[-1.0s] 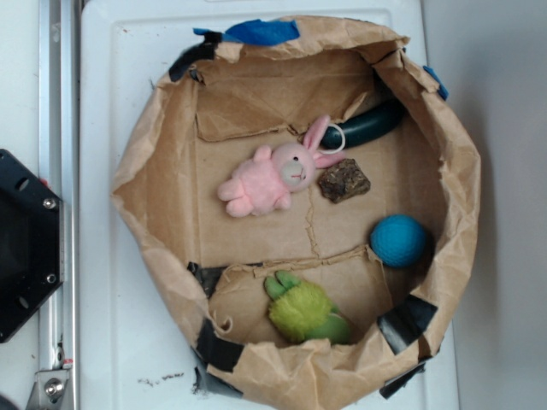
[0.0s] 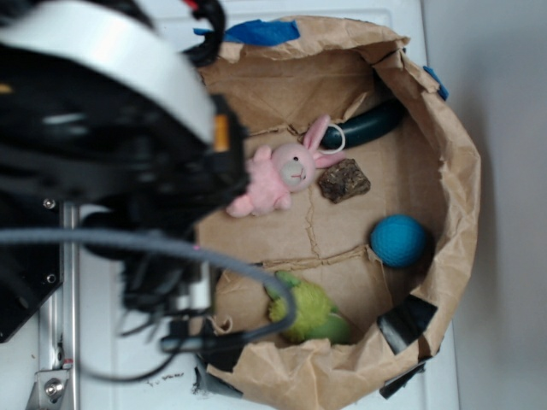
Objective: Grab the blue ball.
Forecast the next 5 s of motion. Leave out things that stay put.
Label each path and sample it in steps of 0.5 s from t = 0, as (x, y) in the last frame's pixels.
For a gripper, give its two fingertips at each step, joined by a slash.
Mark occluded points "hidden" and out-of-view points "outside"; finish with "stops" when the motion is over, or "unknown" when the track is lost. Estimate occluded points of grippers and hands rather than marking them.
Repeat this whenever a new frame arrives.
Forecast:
black robot gripper: (175, 235)/(184, 128) (215, 228)/(221, 128) (269, 220)/(273, 132) (335, 234)/(339, 152) (363, 243)/(368, 167) (375, 241)/(377, 168) (389, 243)/(387, 175) (397, 256)/(398, 193) (397, 266)/(405, 209) (399, 264)/(407, 209) (401, 261)/(409, 209)

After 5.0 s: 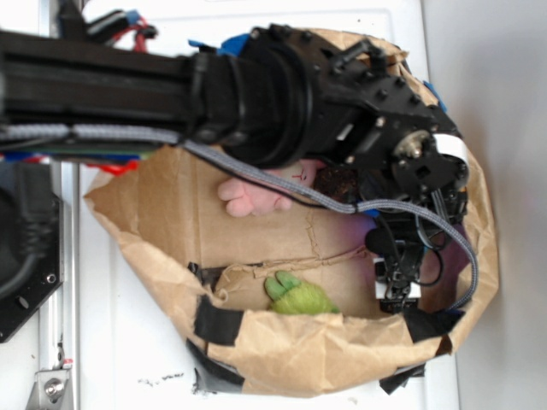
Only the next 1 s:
blue ball: (404, 236) (405, 231) (391, 226)
black robot gripper: (401, 261)/(409, 209) (403, 256)/(410, 205) (390, 251)/(397, 201)

